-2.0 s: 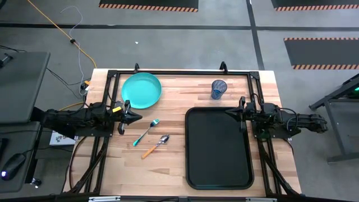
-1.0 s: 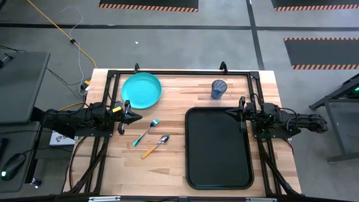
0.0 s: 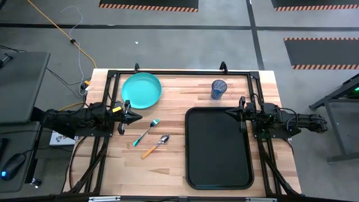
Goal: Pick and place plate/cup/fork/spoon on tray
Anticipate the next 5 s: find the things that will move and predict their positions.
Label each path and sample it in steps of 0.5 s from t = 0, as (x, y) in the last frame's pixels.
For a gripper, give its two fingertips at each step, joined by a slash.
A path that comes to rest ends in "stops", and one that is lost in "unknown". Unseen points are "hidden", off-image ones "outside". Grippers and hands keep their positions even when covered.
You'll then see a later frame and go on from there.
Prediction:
blue translucent cup: (219, 89) (219, 89) (219, 89) (219, 89) (219, 89) (219, 89) (219, 89) (223, 89) (226, 102) (230, 115) (233, 128)
robot's right gripper: (225, 112)/(225, 112) (225, 112)/(225, 112) (225, 111)/(225, 111) (242, 90)/(242, 90) (227, 86)/(228, 86) (222, 83)/(230, 85) (220, 89)/(228, 90) (228, 87)/(228, 87) (235, 95)/(235, 95) (236, 120)/(236, 120) (237, 123)/(237, 123)

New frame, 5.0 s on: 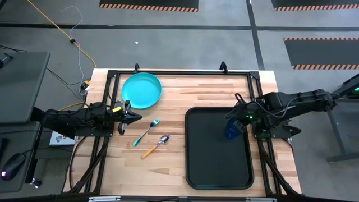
blue translucent cup: (233, 128) (234, 128) (236, 127) (234, 122) (232, 116) (231, 114) stops
robot's right gripper: (237, 123)/(237, 123) (238, 122)/(238, 122) (239, 124)/(239, 124) (237, 117)/(237, 117) (236, 113)/(236, 113) (234, 111)/(234, 111) (234, 114)/(234, 114) (232, 114)/(236, 113) (230, 104)/(238, 102) (211, 98)/(217, 94) (211, 93)/(215, 89)

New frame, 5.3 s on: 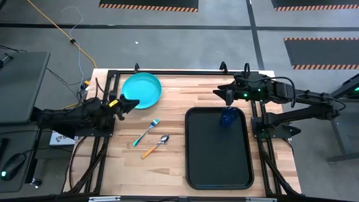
teal plate: (141, 90) (141, 90) (141, 90) (141, 89) (142, 89) (155, 99) (181, 129) (201, 148) (211, 149) (220, 150) (220, 148)
robot's left gripper: (140, 101)/(140, 102) (144, 99)/(148, 103) (146, 104)/(151, 108) (143, 104)/(148, 109) (146, 104)/(147, 104) (157, 99)/(157, 99) (173, 140)/(173, 140) (192, 172)/(192, 172) (203, 173)/(203, 173) (209, 168)/(209, 168) (209, 164)/(209, 165)
robot's right gripper: (213, 91)/(217, 87) (213, 91)/(217, 87) (213, 91)/(217, 87) (213, 91)/(217, 87) (213, 91)/(217, 87) (213, 90)/(216, 87) (216, 81)/(219, 78) (227, 73)/(229, 71) stops

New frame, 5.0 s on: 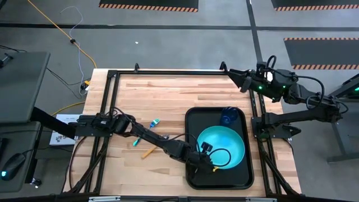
robot's left gripper: (209, 164)/(209, 165) (211, 164)/(209, 168) (212, 158)/(210, 167) (210, 135)/(209, 145) (210, 131)/(209, 141) (189, 113)/(188, 121) (166, 115)/(166, 122) (144, 119)/(149, 124) (147, 126)/(152, 130) (149, 128)/(154, 131) (154, 123)/(154, 123)
robot's right gripper: (227, 72)/(229, 70) (227, 71)/(230, 69) (227, 71)/(230, 69) (227, 73)/(229, 71) (225, 77)/(227, 74) (224, 80)/(226, 77) (224, 82)/(226, 79) (222, 85)/(225, 82) stops

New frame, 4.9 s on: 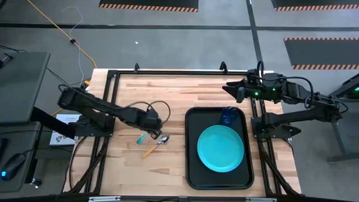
iridescent teal fork: (149, 130) (159, 126) (161, 125) (161, 125) (161, 125) (161, 125) (163, 122) (165, 119) (168, 115) (176, 112) (185, 108)
robot's left gripper: (152, 125)/(153, 125) (160, 117)/(160, 117) (162, 118)/(162, 118) (163, 114)/(163, 114) (160, 119)/(160, 119) (157, 116)/(164, 118) (160, 120)/(167, 122) (164, 115)/(164, 116) (173, 113)/(173, 113) (189, 109)/(189, 109) (193, 104)/(193, 104)
robot's right gripper: (222, 87)/(226, 84) (222, 87)/(226, 84) (223, 86)/(226, 83) (223, 86)/(226, 83) (224, 87)/(228, 84) (224, 88)/(229, 85) (224, 87)/(229, 85) (224, 87)/(229, 85) (218, 94)/(220, 91) (197, 108)/(198, 103) (194, 100)/(196, 96)

